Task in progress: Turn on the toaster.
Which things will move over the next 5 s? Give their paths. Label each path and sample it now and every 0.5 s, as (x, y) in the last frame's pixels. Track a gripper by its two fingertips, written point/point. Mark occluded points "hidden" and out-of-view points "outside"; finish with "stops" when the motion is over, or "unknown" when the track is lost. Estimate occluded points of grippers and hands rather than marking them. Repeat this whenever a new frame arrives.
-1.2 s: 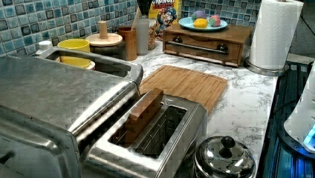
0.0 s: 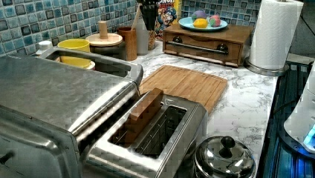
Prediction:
brown wooden toast block: (142, 117) (142, 117) (142, 117) (142, 117) (142, 117) (142, 117) (142, 119) (141, 124) (140, 129) stops
black robot gripper: (150, 31)/(152, 29) (161, 50)/(162, 49) (174, 67)/(175, 65) (179, 78)/(181, 76) (182, 87)/(184, 85) (186, 96)/(187, 94) (183, 104)/(185, 102) (181, 108)/(183, 106) (179, 113)/(181, 111) (179, 115)/(180, 113) (179, 116)/(180, 114)

